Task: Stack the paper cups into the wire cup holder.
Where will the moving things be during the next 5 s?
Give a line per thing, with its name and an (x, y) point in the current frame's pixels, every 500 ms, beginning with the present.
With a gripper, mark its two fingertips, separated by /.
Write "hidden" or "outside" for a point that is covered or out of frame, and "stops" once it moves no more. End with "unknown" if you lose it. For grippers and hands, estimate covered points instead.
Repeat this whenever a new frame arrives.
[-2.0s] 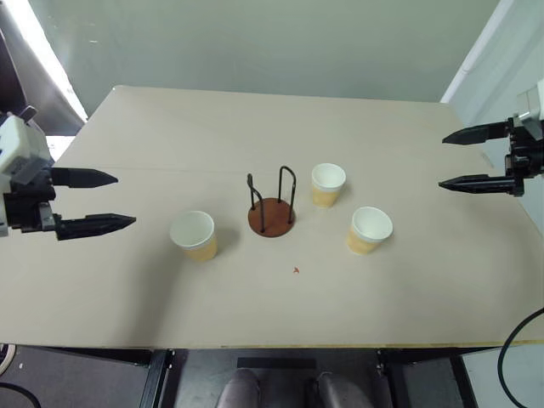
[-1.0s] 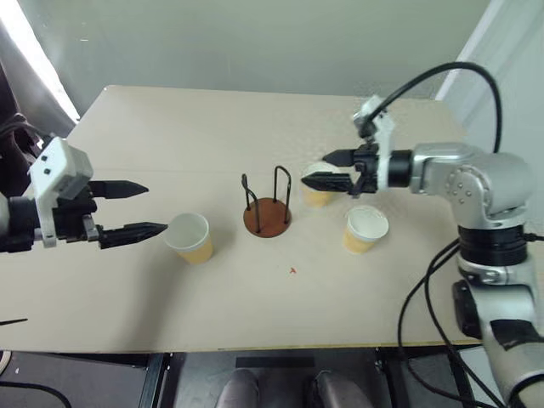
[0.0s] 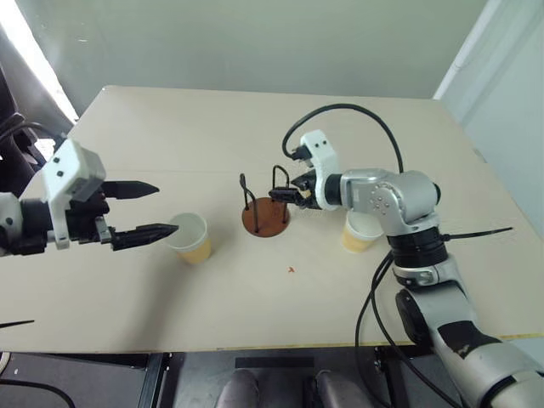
wire cup holder with wooden base: (267, 206) (275, 229) (285, 270) stops
yellow and white paper cup: (366, 229) (366, 229) (366, 229) (366, 229) (368, 230) (366, 229) (366, 229) (353, 226) (320, 217) (299, 221) (300, 238)
left gripper: (160, 190)/(179, 227) (164, 192)/(182, 230) (230, 241)/(227, 290) (228, 246)/(225, 293) (233, 240)/(231, 286) (201, 212)/(204, 262) (177, 232)/(184, 280) (180, 231)/(187, 281) (180, 225)/(188, 275) (180, 236)/(186, 286) (179, 237)/(187, 288)
right gripper: (290, 182)/(269, 193) (288, 199)/(286, 202) (289, 234)/(289, 239) (293, 230)/(293, 238) (343, 191)/(345, 226) (367, 212)/(368, 253) (362, 223)/(363, 251) (353, 227)/(351, 241) (331, 216)/(326, 232) (314, 218)/(307, 237) (311, 224)/(310, 246)

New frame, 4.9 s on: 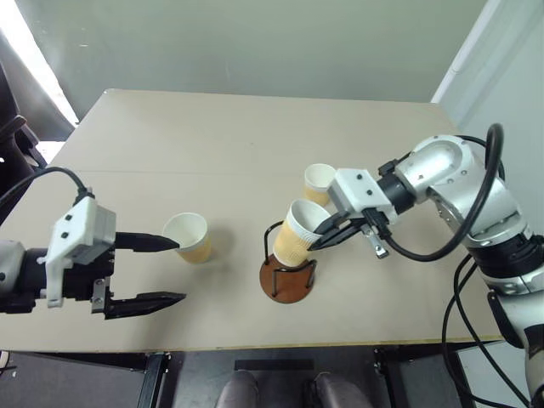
yellow and white paper cup: (301, 233) (294, 258) (293, 259) (293, 259) (293, 259) (290, 259) (286, 259) stops
yellow and white paper cup: (320, 184) (320, 184) (320, 184) (322, 184) (326, 178) (320, 182) (298, 212) (285, 240) (284, 254) stops
yellow and white paper cup: (188, 238) (188, 238) (186, 240) (187, 239) (188, 238) (185, 239) (181, 240) (180, 240) (182, 240) (182, 240) (197, 218)
left gripper: (180, 246)/(187, 296) (174, 205)/(187, 255) (198, 184)/(219, 222) (210, 181)/(233, 219) (206, 189)/(224, 231) (192, 207)/(202, 257) (183, 233)/(187, 287) (180, 237)/(184, 291) (154, 227)/(166, 275) (158, 227)/(169, 268) (193, 219)/(197, 244)
right gripper: (313, 233)/(308, 249) (303, 190)/(320, 233) (317, 172)/(323, 206) (321, 183)/(320, 195) (327, 177)/(324, 186) (328, 179)/(325, 191) (311, 208)/(308, 223) (301, 224)/(309, 248) (345, 187)/(355, 224) (374, 169)/(383, 214) (371, 177)/(383, 228)

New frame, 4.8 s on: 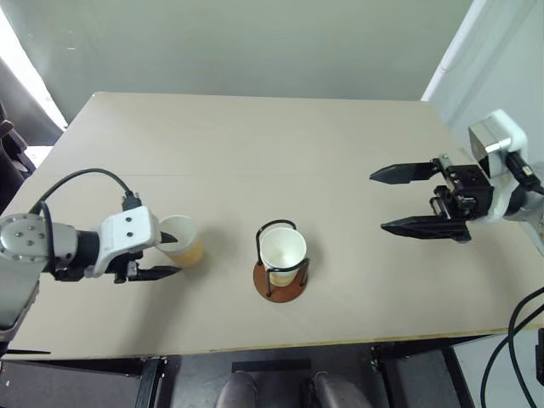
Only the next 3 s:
yellow and white paper cup: (180, 241) (223, 185) (271, 164) (283, 204) (292, 242) (289, 250) (290, 251)
left gripper: (178, 241)/(182, 269) (214, 188)/(219, 207) (253, 164)/(259, 176) (271, 207)/(273, 216) (287, 231)/(279, 249) (269, 174)/(260, 221) (168, 213)/(170, 253)
right gripper: (369, 178)/(380, 226) (375, 177)/(387, 230) (382, 182)/(394, 240) (383, 207)/(395, 266) (384, 221)/(395, 280) (389, 207)/(394, 258) (424, 205)/(426, 242)

